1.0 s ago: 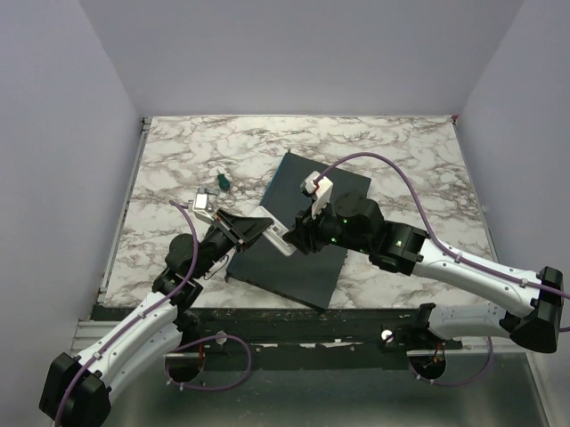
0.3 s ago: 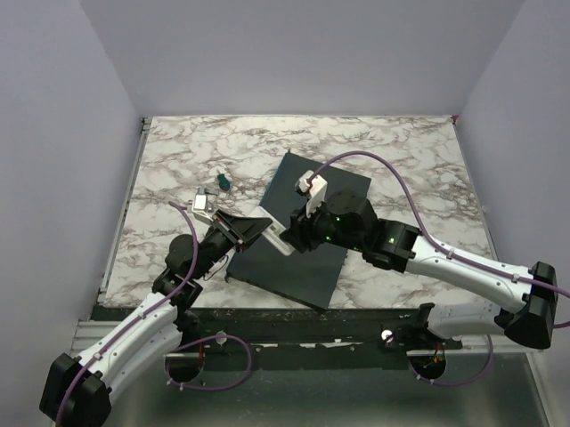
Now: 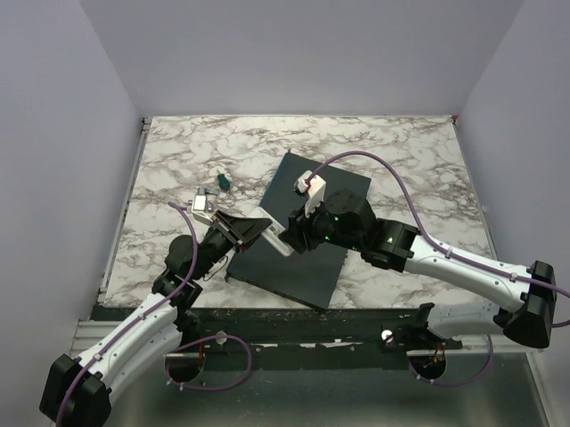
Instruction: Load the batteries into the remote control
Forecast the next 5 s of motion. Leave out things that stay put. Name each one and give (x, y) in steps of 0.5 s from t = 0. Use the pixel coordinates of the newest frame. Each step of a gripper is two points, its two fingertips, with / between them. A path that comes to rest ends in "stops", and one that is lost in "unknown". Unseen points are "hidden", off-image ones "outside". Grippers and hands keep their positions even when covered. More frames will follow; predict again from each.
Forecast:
white remote control: (273, 231) (273, 231) (273, 232) (273, 233) (273, 234) (276, 233) (296, 229) (316, 224) hidden hidden hidden
robot's left gripper: (270, 221)/(270, 219) (269, 220)/(269, 219) (271, 219)/(271, 219) (273, 221)/(272, 221) (273, 222)/(272, 222) (271, 221)/(271, 222) (272, 219)/(271, 224) (248, 220)/(265, 214) (244, 230)/(263, 223) stops
robot's right gripper: (279, 235)/(289, 225) (280, 237)/(302, 216) (286, 243)/(306, 226) (281, 247)/(293, 235) (279, 244)/(285, 239) (276, 245)/(280, 242) (290, 238)/(294, 235) (316, 233)/(324, 230) (331, 236)/(339, 233) (318, 233)/(326, 229) (303, 238)/(329, 226)

